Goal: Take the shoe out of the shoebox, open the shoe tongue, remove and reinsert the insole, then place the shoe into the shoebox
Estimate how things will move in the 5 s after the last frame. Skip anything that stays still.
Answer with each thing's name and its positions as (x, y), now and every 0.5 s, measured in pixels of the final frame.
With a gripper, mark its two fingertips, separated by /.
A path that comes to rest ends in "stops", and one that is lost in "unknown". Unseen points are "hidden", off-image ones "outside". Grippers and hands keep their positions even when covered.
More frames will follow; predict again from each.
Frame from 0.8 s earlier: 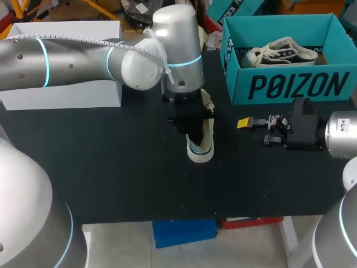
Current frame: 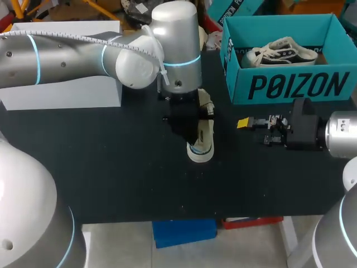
black and white canvas sneaker: (199, 125) (199, 125) (199, 125) (199, 125) (199, 125) (199, 125) (199, 125) (199, 125) (199, 123) (201, 108) (174, 82)
robot's left gripper: (193, 147)/(193, 147) (195, 149)/(195, 149) (199, 151)/(199, 151) (205, 137)/(205, 137) (193, 120)/(186, 121) (192, 118)/(180, 118) (189, 124)/(178, 124) (190, 130)/(179, 130) (190, 131)/(189, 131) (194, 112)/(194, 112) (178, 88)/(177, 89)

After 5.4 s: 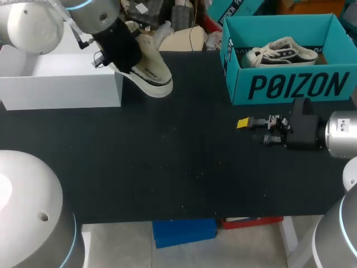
black and white canvas sneaker: (138, 60) (118, 58) (109, 55) (85, 46) (59, 40) (56, 54) (62, 66) (64, 72) (65, 75) stops
robot's left gripper: (139, 69)/(139, 70) (120, 68)/(119, 68) (115, 63)/(114, 64) (91, 51)/(90, 52) (69, 45)/(69, 46) (67, 57)/(67, 57) (71, 70)/(70, 71) (73, 71)/(72, 75) (74, 53)/(73, 64) (82, 43)/(83, 66) (86, 60)/(98, 80)

